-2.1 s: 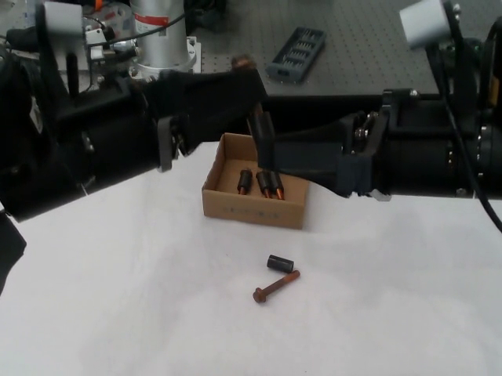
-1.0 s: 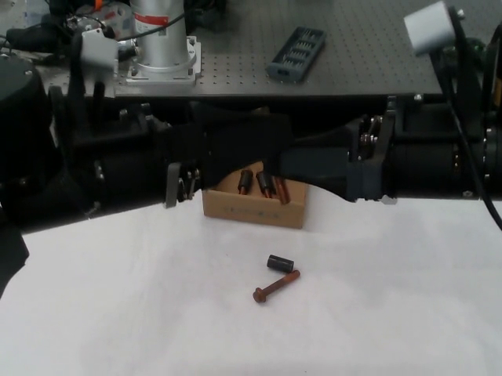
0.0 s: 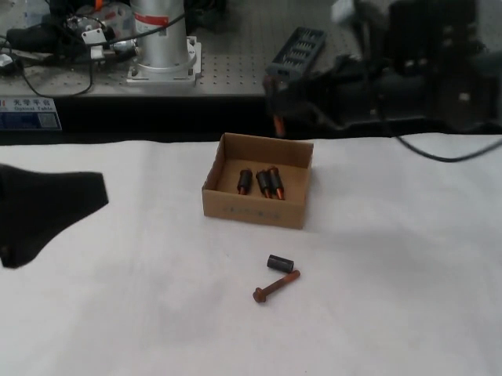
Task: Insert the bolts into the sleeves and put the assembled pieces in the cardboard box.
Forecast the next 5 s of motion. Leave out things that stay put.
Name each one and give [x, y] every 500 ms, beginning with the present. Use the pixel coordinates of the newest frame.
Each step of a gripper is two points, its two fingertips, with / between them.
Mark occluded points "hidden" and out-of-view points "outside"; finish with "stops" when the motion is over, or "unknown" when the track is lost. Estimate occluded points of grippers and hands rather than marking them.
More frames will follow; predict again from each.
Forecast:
rusty bolt: [275, 107] [278, 138] [282, 169] [284, 193] [283, 193] [282, 193] [282, 193] [282, 193] [282, 193] hidden hidden
black sleeve: [272, 99] [276, 132] [281, 166] [283, 193] [282, 193] [282, 193] [282, 193] [282, 193] [282, 193] hidden hidden
assembled bolt and sleeve: [276, 183] [285, 182] [293, 182] [300, 182] [300, 182] [300, 182] [300, 182] [300, 182] hidden hidden hidden
left gripper: [105, 188]/[96, 192] [102, 195]/[93, 199] [98, 201]/[90, 205] [96, 207]/[87, 211] [95, 212]/[87, 216] [95, 234]/[86, 237] [95, 246]/[86, 248] [95, 247]/[86, 249] [95, 249]/[87, 250] [96, 252]/[87, 254] [100, 254]/[91, 255]
right gripper: [268, 105]/[273, 97] [269, 129]/[282, 124] [269, 153]/[291, 150] [281, 169]/[309, 168] [337, 248]/[365, 249] [386, 316]/[415, 297] [397, 309]/[428, 277] [369, 287]/[395, 260] [313, 269]/[327, 250] [275, 244]/[281, 228] [277, 259]/[282, 242]

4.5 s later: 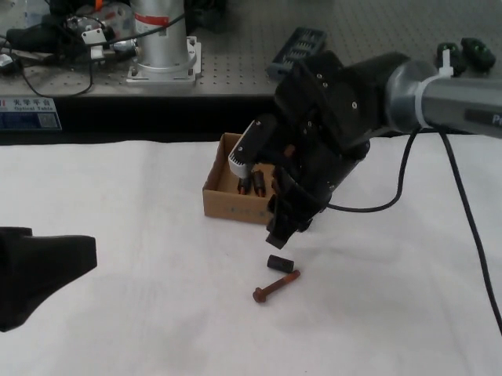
black sleeve: [280, 264] [280, 264] [280, 264] [280, 264] [280, 264] [297, 247] [319, 226] [375, 264] [416, 301] [425, 305] [424, 305]
left gripper: [96, 252]/[87, 254] [100, 254]/[91, 255] [103, 259]/[94, 258] [104, 267]/[95, 266] [106, 275]/[96, 273] [109, 279]/[100, 277] [114, 283]/[104, 279] [132, 275]/[121, 272] [200, 284]/[196, 275] [254, 295]/[265, 269] [252, 306]/[278, 286]
right gripper: [275, 244]/[281, 228] [277, 259]/[282, 242] [278, 269]/[283, 251] [278, 270]/[283, 254] [278, 272]/[283, 256] [296, 255]/[301, 240] [318, 233]/[322, 219] [373, 276]/[379, 261] [413, 316]/[421, 300] [422, 323]/[429, 305] [422, 323]/[429, 305]

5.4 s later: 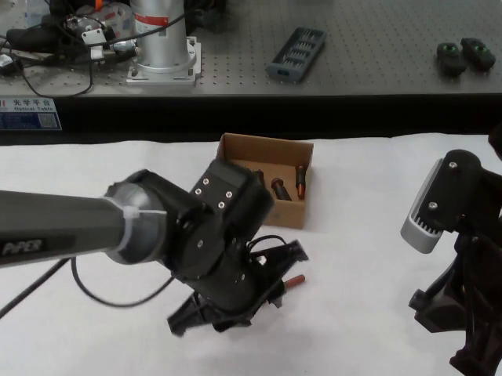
rusty bolt: [279, 288] [279, 288] [279, 288] [279, 288] [279, 288] [279, 288] [279, 288] [279, 288] [280, 288] [274, 290] [249, 296]
black sleeve: [424, 305] [425, 306] [428, 303] [433, 306] [438, 310] [440, 313] stops
left gripper: [249, 325]/[279, 306] [250, 307]/[279, 271] [262, 302]/[278, 278] [263, 302]/[292, 275] [265, 302]/[299, 274] [266, 305]/[279, 278] [271, 305]/[276, 278] [275, 305]/[273, 279] [279, 302]/[272, 280] [269, 295]/[267, 287] [242, 298]/[244, 290]
right gripper: [422, 323]/[429, 305] [423, 324]/[430, 307] [426, 321]/[433, 304] [431, 325]/[438, 307] [435, 329]/[442, 311] [438, 333]/[445, 315] stops

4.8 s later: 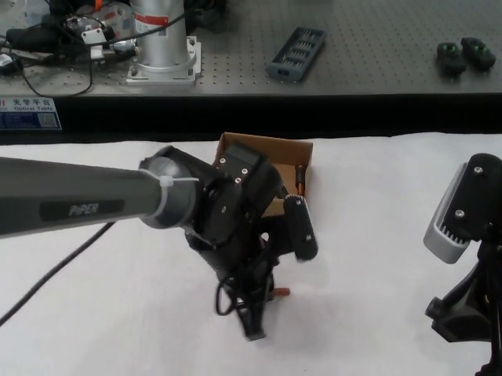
rusty bolt: [262, 294] [230, 300] [197, 354] hidden [200, 355] [200, 355] [200, 355] [200, 355] [200, 355] [200, 355] [201, 350]
black sleeve: [440, 313] [440, 315] [438, 312] [438, 310] [443, 319] [454, 333] [463, 345] [462, 344] [461, 343] [465, 342] [467, 341]
left gripper: [256, 298]/[256, 289] [220, 298]/[227, 291] [191, 349]/[201, 348] [179, 363]/[222, 359] [186, 365]/[233, 339] [189, 351]/[233, 323] [179, 340]/[233, 327] [182, 351]/[227, 338] [184, 361]/[221, 350] [192, 363]/[212, 358] [196, 351]/[209, 349]
right gripper: [438, 334]/[445, 316] [440, 334]/[446, 316] [438, 331]/[444, 313] [438, 331]/[443, 313] [443, 339]/[449, 321] [454, 353]/[459, 335] [463, 365]/[468, 347] [462, 364]/[467, 346] [461, 363]/[467, 345] [465, 361]/[470, 343] [467, 360]/[472, 342]

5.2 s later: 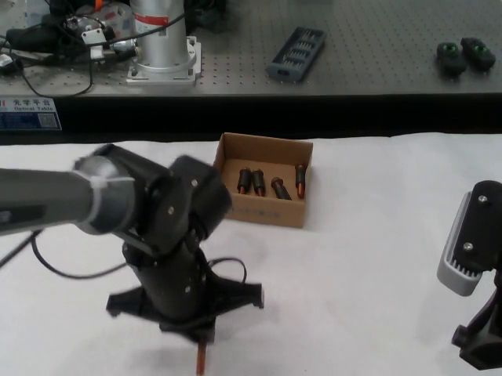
rusty bolt: [202, 347] [237, 201] [269, 89] [271, 87] [271, 88] [271, 90] [271, 91] [273, 89] [274, 86] [274, 83] [273, 88]
black sleeve: [467, 341] [387, 288] [296, 193] [280, 158] [284, 156] [287, 155] [291, 153] [290, 149] [289, 146] [288, 141] [286, 136]
left gripper: [198, 344]/[210, 342] [238, 195]/[243, 188] [278, 74]/[270, 74] [280, 70]/[271, 72] [280, 72]/[272, 73] [281, 73]/[272, 74] [281, 74]/[272, 75] [283, 71]/[274, 73] [284, 68]/[275, 70] [282, 66]/[273, 68] [283, 72]/[273, 73]
right gripper: [467, 360]/[472, 342] [380, 300]/[387, 287] [285, 201]/[289, 192] [267, 167]/[272, 158] [271, 164]/[276, 156] [275, 162]/[280, 154] [278, 160]/[283, 152] [277, 156]/[282, 148] [276, 153]/[281, 145] [275, 148]/[280, 141] [273, 143]/[278, 136]

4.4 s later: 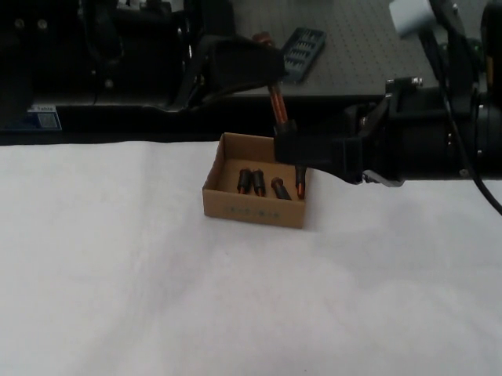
rusty bolt: [274, 81] [273, 87] [273, 92] [273, 102] [279, 108] [287, 107] [292, 120] [293, 148] [270, 133] [271, 180] [275, 191]
black sleeve: [289, 142] [287, 137] [284, 133] [282, 131] [283, 127] [288, 115] [289, 110] [288, 136] [266, 125] [269, 175] [275, 190]
left gripper: [282, 64]/[273, 67] [283, 71]/[273, 72] [284, 77]/[274, 78] [284, 88]/[274, 87] [286, 92]/[272, 103] [294, 82]/[271, 110] [303, 77]/[273, 105] [175, 68]/[160, 92] [94, 151]/[87, 158] [85, 168]/[78, 173] [85, 170]/[78, 176]
right gripper: [275, 149]/[280, 142] [273, 144]/[278, 137] [272, 140]/[276, 132] [269, 138]/[274, 131] [269, 134]/[274, 126] [273, 122]/[277, 114] [274, 117]/[278, 110] [276, 144]/[281, 136] [258, 130]/[266, 123] [257, 171]/[275, 171] [257, 174]/[286, 180]

